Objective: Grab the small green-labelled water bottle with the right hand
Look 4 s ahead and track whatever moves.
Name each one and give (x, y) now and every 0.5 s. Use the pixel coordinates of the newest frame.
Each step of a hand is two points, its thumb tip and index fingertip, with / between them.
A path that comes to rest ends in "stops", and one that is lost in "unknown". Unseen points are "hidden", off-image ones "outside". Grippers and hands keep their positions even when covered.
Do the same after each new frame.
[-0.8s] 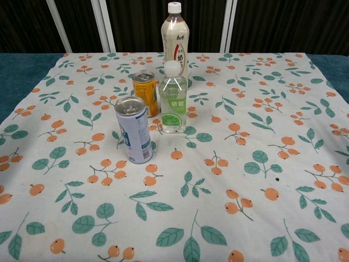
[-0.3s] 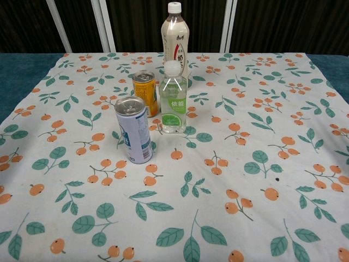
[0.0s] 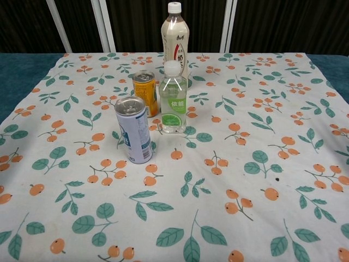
small green-labelled water bottle: (173, 99) (173, 99) (173, 99) (173, 99) (173, 99) (173, 99) (170, 100) (189, 77) (259, 35)
right robot hand: outside outside (294, 101)/(283, 59) (238, 107)/(232, 67) (201, 112)/(199, 79) (184, 110)/(184, 85) (174, 107)/(177, 83) (192, 83)/(197, 59) (265, 42)/(270, 17)

